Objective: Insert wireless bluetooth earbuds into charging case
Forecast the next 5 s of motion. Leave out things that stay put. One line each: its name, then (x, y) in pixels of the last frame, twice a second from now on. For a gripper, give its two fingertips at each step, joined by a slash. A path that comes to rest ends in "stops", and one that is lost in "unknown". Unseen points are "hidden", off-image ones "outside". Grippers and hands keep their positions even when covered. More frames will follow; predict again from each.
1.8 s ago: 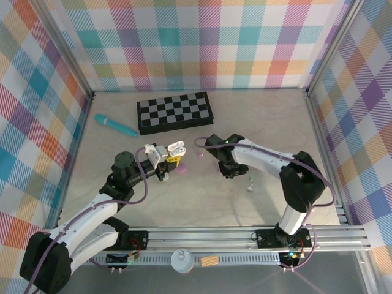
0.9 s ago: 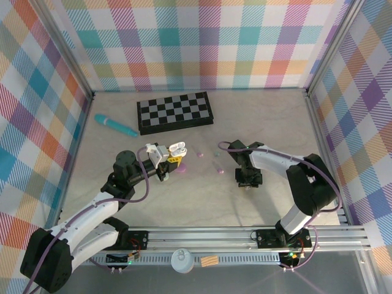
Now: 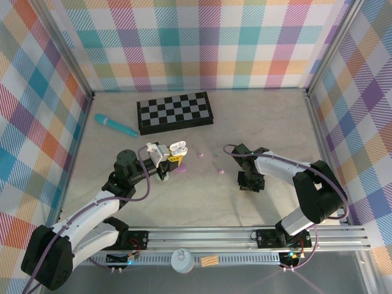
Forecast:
white charging case: (178, 149) (178, 149) (177, 149) (177, 149) (177, 149) (177, 149) (178, 150) (179, 150) (182, 150) (194, 153) (200, 153)
white earbud: hidden (247, 184) (231, 181) (230, 180) (228, 180) (228, 180) (228, 180) (229, 179) (229, 176) (222, 162) (212, 164)
robot's left gripper: (179, 150)/(182, 154) (178, 150)/(181, 154) (178, 150)/(180, 154) (177, 150)/(180, 154) (178, 151)/(180, 155) (178, 151)/(180, 155) (179, 151)/(181, 155) (179, 151)/(181, 155) (182, 150)/(184, 154) (194, 154)/(196, 158) (205, 156)/(206, 160)
robot's right gripper: (247, 187)/(253, 188) (246, 181)/(250, 181) (232, 178)/(236, 177) (228, 172)/(234, 171) (230, 173)/(234, 174) (229, 177)/(234, 178) (229, 177)/(233, 178) (228, 178)/(231, 179) (232, 169)/(235, 169) (228, 148)/(232, 147) (216, 149)/(220, 147)

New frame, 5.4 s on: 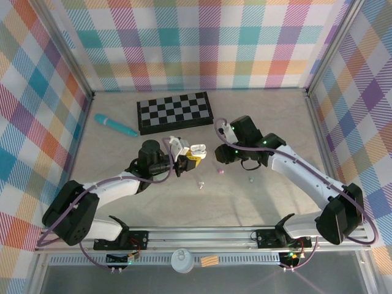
white charging case: (198, 151) (181, 145) (178, 149) (177, 151) (178, 151) (178, 152) (179, 154) (185, 157) stops
white earbud: (201, 185) (201, 185) (201, 185) (201, 185) (201, 185) (202, 184) (205, 173) (212, 179) stops
robot's left gripper: (199, 153)/(201, 156) (182, 146)/(184, 150) (179, 151)/(182, 154) (178, 152)/(181, 156) (178, 153)/(181, 157) (178, 153)/(181, 157) (180, 155)/(183, 159) (186, 159)/(188, 163) stops
robot's right gripper: (219, 152)/(223, 151) (210, 173)/(216, 173) (200, 177)/(207, 177) (200, 181)/(207, 181) (198, 182)/(205, 182) (200, 182)/(205, 182) (205, 168)/(210, 167) (208, 151)/(213, 151) (215, 175)/(221, 175) (212, 176)/(218, 177) (212, 176)/(217, 177)

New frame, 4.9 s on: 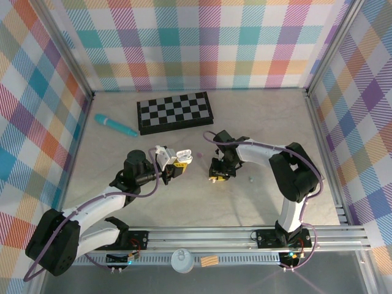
white charging case: (184, 157) (184, 157) (185, 157) (188, 156) (192, 155) (194, 155) (194, 154) (194, 154) (195, 153) (196, 151) (197, 150)
robot's left gripper: (185, 159)/(187, 162) (185, 159)/(187, 162) (185, 159)/(187, 162) (188, 159)/(190, 163) (194, 157)/(195, 161) (195, 157)/(197, 161) (196, 156)/(197, 160) (197, 156)/(198, 159) (197, 155)/(198, 159) (198, 153)/(199, 156) (199, 151)/(200, 155)
robot's right gripper: (213, 177)/(217, 177) (212, 176)/(217, 177) (214, 176)/(218, 177) (215, 152)/(219, 152) (206, 144)/(210, 143) (198, 148)/(202, 146) (195, 145)/(198, 143) (194, 146)/(197, 143) (192, 144)/(195, 142) (191, 143)/(197, 139) (196, 138)/(205, 134)

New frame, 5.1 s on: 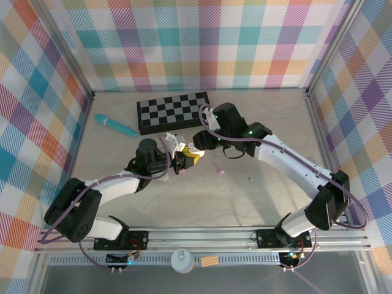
white charging case: (197, 150) (197, 151) (196, 151) (196, 151) (196, 152) (196, 151) (190, 152) stops
robot's left gripper: (199, 152)/(200, 155) (199, 152)/(200, 155) (199, 153)/(200, 156) (198, 154)/(200, 157) (198, 154)/(200, 157) (198, 153)/(200, 157) (192, 154)/(194, 157) (191, 155)/(193, 158) stops
robot's right gripper: (196, 139)/(205, 136) (194, 145)/(201, 143) (193, 146)/(199, 144) (194, 147)/(198, 146) (195, 145)/(198, 144) (203, 137)/(207, 136) (222, 163)/(225, 163) (226, 178)/(229, 177) (224, 173)/(236, 175) (229, 175)/(237, 183) (229, 178)/(236, 185)

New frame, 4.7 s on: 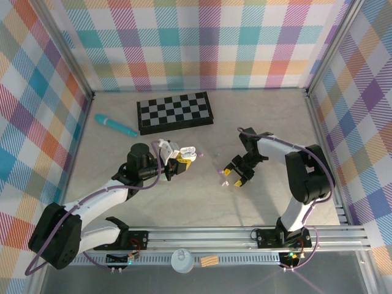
white charging case: (188, 154) (187, 154) (187, 154) (187, 154) (192, 154) (197, 153) (203, 152) (206, 150) stops
white earbud: (225, 183) (225, 183) (226, 184) (227, 185) (224, 175) (220, 163) (216, 150) (211, 149) (208, 148) hidden hidden
robot's left gripper: (189, 156)/(191, 159) (188, 156)/(190, 159) (188, 156)/(190, 159) (188, 156)/(190, 160) (190, 156)/(191, 160) (197, 155)/(199, 158) (206, 154)/(207, 157) (210, 153)/(212, 156) (211, 152)/(212, 155) stops
robot's right gripper: (228, 176)/(236, 183) (226, 180)/(233, 186) (226, 182)/(231, 187) (227, 183)/(232, 186) (229, 170)/(234, 173) (225, 152)/(230, 154) (216, 144)/(222, 147) (210, 141)/(215, 143) (206, 142)/(211, 145) stops

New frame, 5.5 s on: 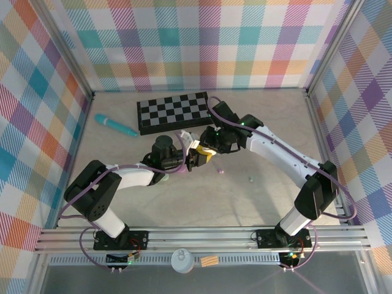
white charging case: (209, 148) (209, 148) (209, 148) (208, 148) (208, 148) (207, 147) (206, 149) (206, 150) (208, 148) (211, 146) (219, 139)
robot's left gripper: (211, 150)/(213, 153) (211, 148)/(213, 151) (211, 148)/(212, 153) (210, 149)/(211, 153) (209, 148)/(211, 152) (208, 144)/(209, 148) (206, 149)/(207, 153) (206, 151)/(206, 155) (206, 150)/(207, 154) (205, 139)/(208, 154) (197, 139)/(206, 160)
robot's right gripper: (204, 142)/(212, 145) (207, 136)/(217, 140) (216, 130)/(229, 135) (210, 137)/(223, 140) (210, 138)/(224, 141) (212, 140)/(226, 142) (211, 142)/(220, 133) (207, 149)/(209, 143) (207, 149)/(208, 146) (211, 145)/(212, 143) (230, 133)/(232, 132)

